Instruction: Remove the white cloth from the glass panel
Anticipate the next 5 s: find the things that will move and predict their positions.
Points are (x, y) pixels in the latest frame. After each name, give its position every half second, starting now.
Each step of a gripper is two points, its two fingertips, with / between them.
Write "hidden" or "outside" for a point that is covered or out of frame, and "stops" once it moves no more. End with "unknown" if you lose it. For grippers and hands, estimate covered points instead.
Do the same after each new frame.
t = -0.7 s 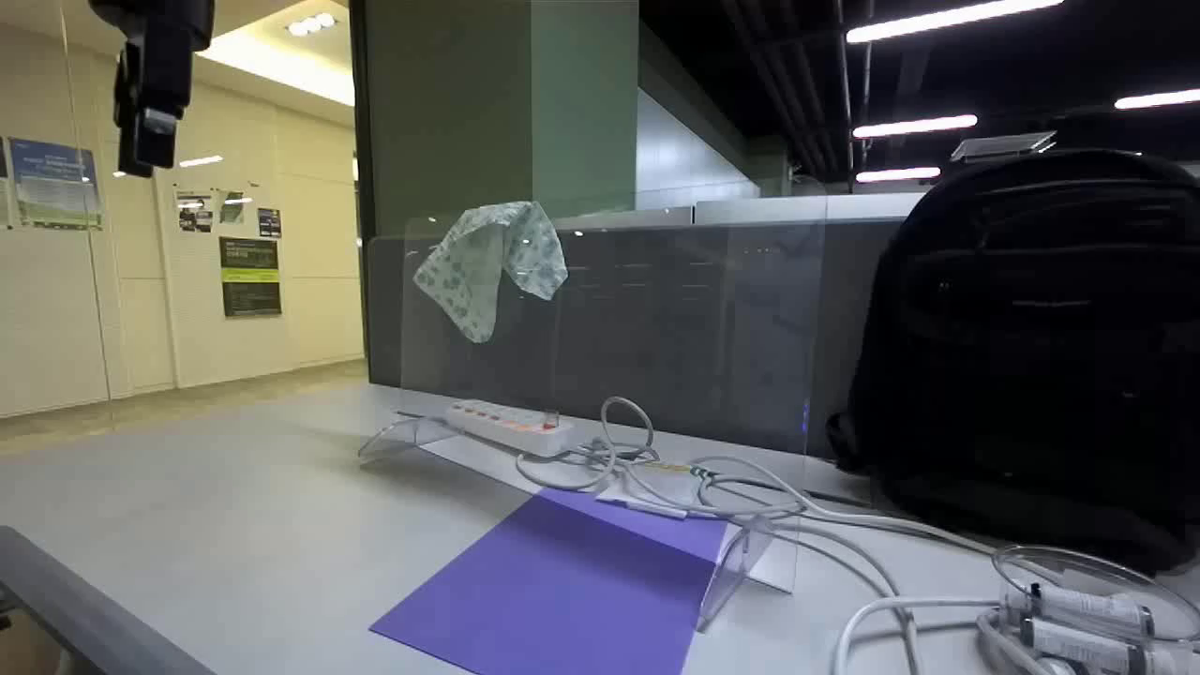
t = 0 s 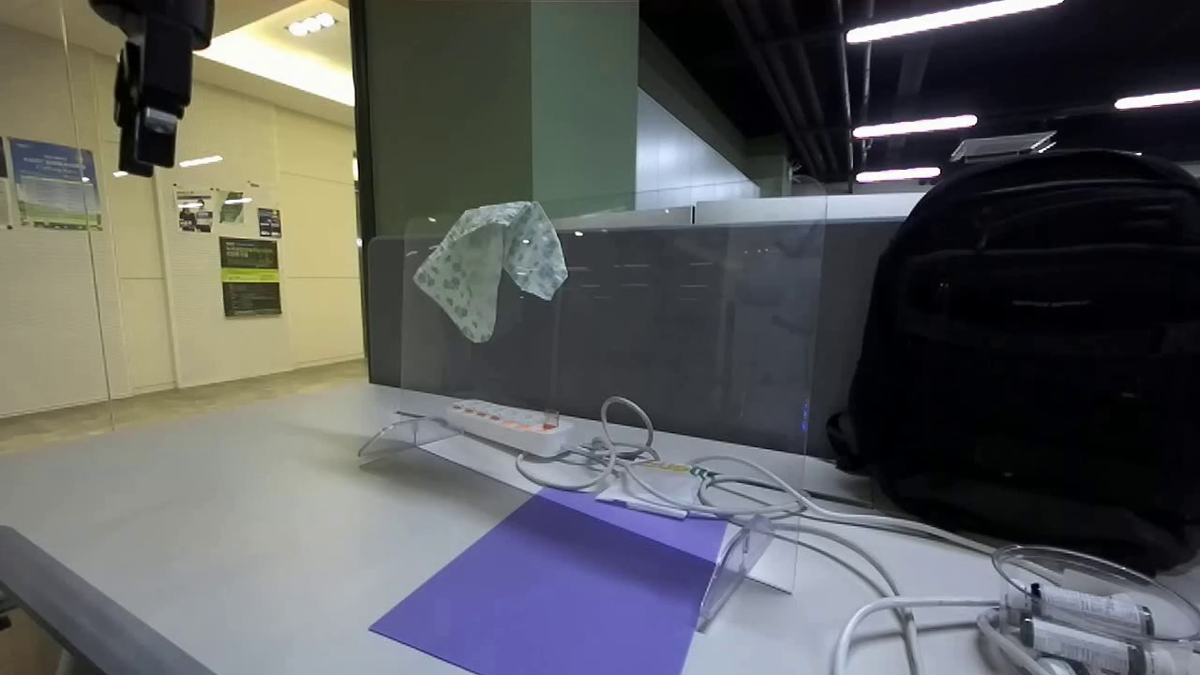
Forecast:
black robot gripper: (135, 174)/(156, 165) (226, 178)/(248, 173) (318, 181)/(340, 182) (405, 184)/(428, 189) (437, 181)/(465, 186) (468, 179)/(499, 185) (476, 193)/(510, 201) (485, 207)/(521, 216) (497, 223)/(514, 229) (494, 229)/(500, 229) (431, 253)/(437, 253)

